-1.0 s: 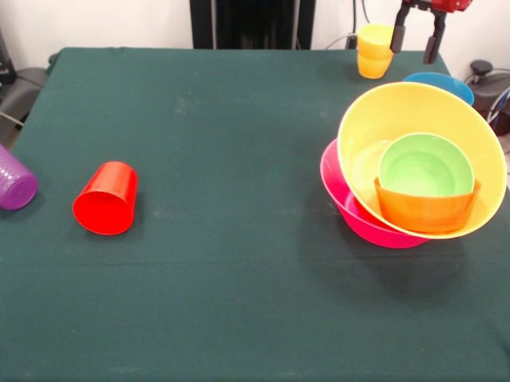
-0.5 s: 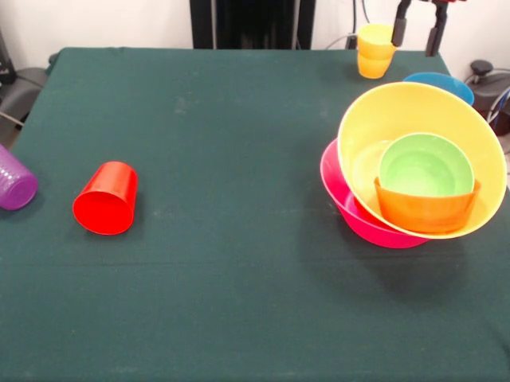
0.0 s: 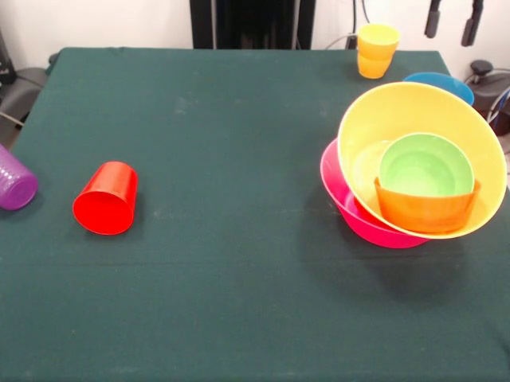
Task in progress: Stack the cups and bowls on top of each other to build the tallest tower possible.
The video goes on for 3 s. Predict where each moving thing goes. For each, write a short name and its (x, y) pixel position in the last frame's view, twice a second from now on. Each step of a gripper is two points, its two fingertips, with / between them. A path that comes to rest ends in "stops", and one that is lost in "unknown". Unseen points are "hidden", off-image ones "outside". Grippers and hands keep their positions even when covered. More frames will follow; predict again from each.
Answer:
gripper: (465, 44)/(437, 37) (467, 46)/(441, 40) (448, 67)/(425, 60) (438, 88)/(417, 80) (434, 91)/(414, 83) (442, 88)/(421, 80) (449, 85)/(428, 77)

